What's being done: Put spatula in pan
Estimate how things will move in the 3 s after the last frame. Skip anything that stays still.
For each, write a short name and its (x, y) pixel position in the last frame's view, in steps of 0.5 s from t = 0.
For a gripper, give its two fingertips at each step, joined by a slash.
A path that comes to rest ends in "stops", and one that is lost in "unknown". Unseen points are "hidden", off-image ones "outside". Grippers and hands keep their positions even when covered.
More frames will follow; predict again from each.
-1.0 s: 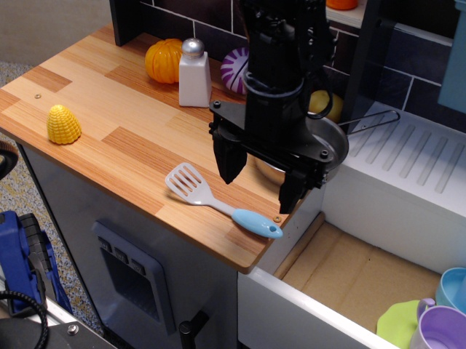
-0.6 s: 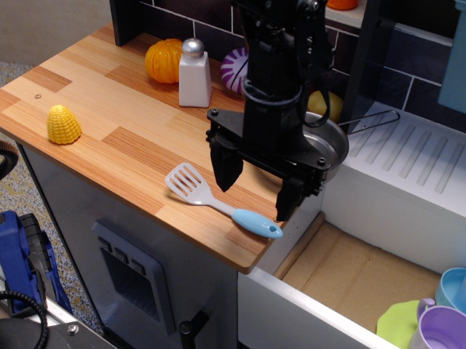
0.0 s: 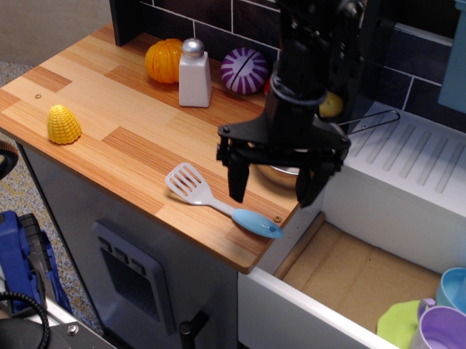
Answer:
white spatula with blue handle: (221, 203) (221, 203) (221, 203) (226, 201) (250, 196) (228, 178) (245, 143)
black robot gripper: (238, 202)/(304, 207) (231, 224)/(294, 222) (225, 228)/(285, 221) (237, 233)/(279, 228) (253, 232)/(278, 229) (231, 214)/(256, 211) (244, 180)/(273, 181)

